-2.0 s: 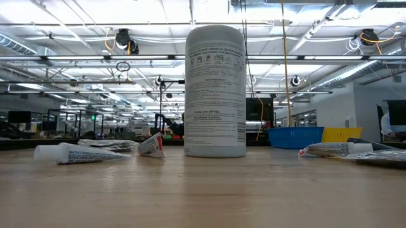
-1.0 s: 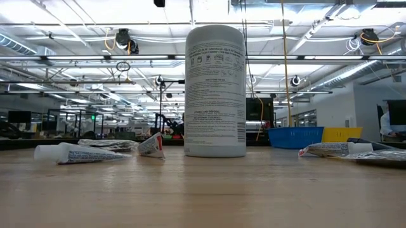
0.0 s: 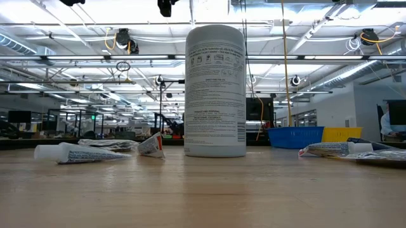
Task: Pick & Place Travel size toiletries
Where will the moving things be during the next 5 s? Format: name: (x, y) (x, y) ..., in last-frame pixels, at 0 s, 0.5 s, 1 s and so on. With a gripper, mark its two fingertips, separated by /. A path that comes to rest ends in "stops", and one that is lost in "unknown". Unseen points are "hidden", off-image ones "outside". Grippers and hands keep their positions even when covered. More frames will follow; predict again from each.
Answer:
small dark toiletry bottle: hidden hidden hidden hidden (219, 5) (231, 22) (247, 60) (270, 80) (286, 99) (288, 105) (286, 110)
robot's left gripper: outside outside outside outside (177, 25)/(179, 5) (174, 23)/(174, 0) (173, 23)/outside (172, 21)/outside stops
robot's right gripper: outside outside outside outside outside (221, 17)/(224, 21) (237, 54)/(242, 56) (263, 79)/(269, 79) (278, 98)/(285, 97) (279, 103)/(286, 103) (282, 107)/(289, 106)

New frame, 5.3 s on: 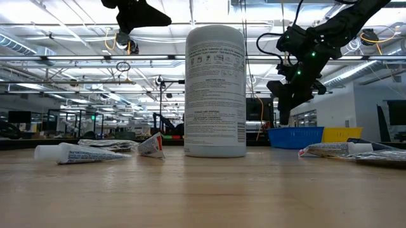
small dark toiletry bottle: (285, 113) (284, 121) hidden hidden hidden hidden hidden hidden hidden hidden hidden
robot's right gripper: (280, 107)/(290, 106) (280, 107)/(291, 106) (280, 108)/(291, 107) (271, 110)/(280, 112) (292, 102)/(299, 106) (331, 108)/(336, 112) (354, 123)/(360, 124) (357, 138)/(363, 139) (351, 150)/(358, 151) stops

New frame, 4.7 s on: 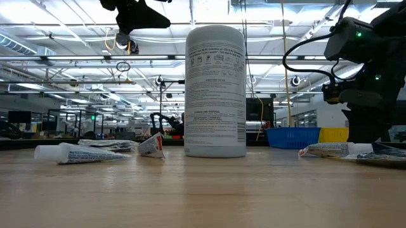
dark grey tube: (370, 146) (370, 146) (366, 139) (337, 117) (307, 94) (290, 88) (291, 102) (293, 109) (294, 110) hidden hidden
robot's left gripper: (171, 23)/outside (171, 23)/outside (171, 24)/outside (171, 24)/outside (171, 24)/outside (171, 24)/outside (171, 23)/outside (171, 23)/outside (171, 23)/outside (174, 31)/(173, 8) (175, 30)/(174, 6)
robot's right gripper: (353, 151)/(358, 152) (353, 151)/(358, 152) (338, 137)/(342, 139) (303, 94)/(307, 99) (274, 65)/(278, 71) (277, 77)/(282, 80) (276, 91)/(283, 93) (282, 100)/(289, 101) (283, 101)/(290, 101) (282, 101)/(290, 101) (274, 100)/(283, 102)

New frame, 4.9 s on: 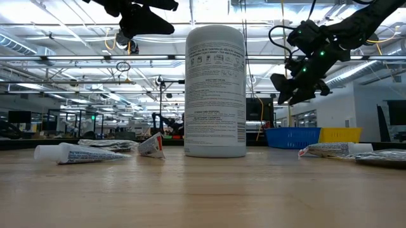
white toothpaste tube: (336, 150) (336, 150) (336, 150) (336, 150) (336, 150) (336, 150) (336, 150) (333, 151) (332, 151) (328, 144) (316, 120)
clear plastic-wrapped packet: (379, 158) (379, 158) (379, 158) (379, 158) (379, 158) (379, 158) (379, 158) (381, 149) (381, 142) (380, 146) (380, 157)
robot's left gripper: (175, 30)/(175, 6) (175, 29)/(174, 5) (172, 23)/outside stops
robot's right gripper: (280, 101)/(290, 102) (256, 91)/(261, 97) (266, 83)/(267, 93) (315, 89)/(313, 103) (347, 107)/(346, 118) (360, 122)/(361, 129) (362, 142)/(364, 146) (360, 156)/(361, 158) (360, 157)/(362, 158) (361, 151)/(361, 152) (339, 124)/(339, 126)

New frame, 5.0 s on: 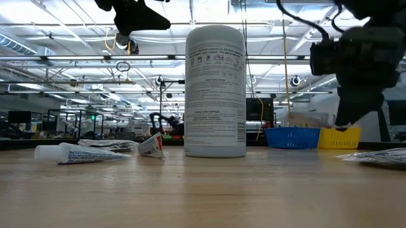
white toothpaste tube: (316, 120) (283, 51) (267, 16) (255, 12) (234, 8) (215, 2) (216, 1) (216, 1) (216, 3) (215, 4) (216, 7)
robot's left gripper: (171, 24)/outside (171, 24)/outside (179, 3)/outside outside outside outside outside (189, 7)/outside outside outside outside
robot's right gripper: (339, 124)/(339, 126) (297, 52)/(296, 58) (279, 27)/(278, 32) (267, 19)/(266, 25) (235, 17)/(235, 22) (223, 15)/(224, 19) (224, 15)/(225, 18) (224, 16)/(225, 19) (225, 17)/(226, 20) (225, 18)/(226, 21) (224, 15)/(227, 25)

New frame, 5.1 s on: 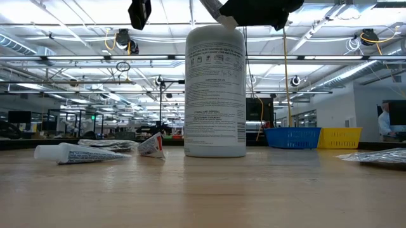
white toothpaste tube: (216, 8) (199, 1) (83, 7) hidden hidden hidden hidden hidden hidden hidden hidden
robot's left gripper: outside outside outside outside outside outside outside outside (46, 40)/(42, 26) (54, 98)/(53, 88) (55, 118)/(55, 110)

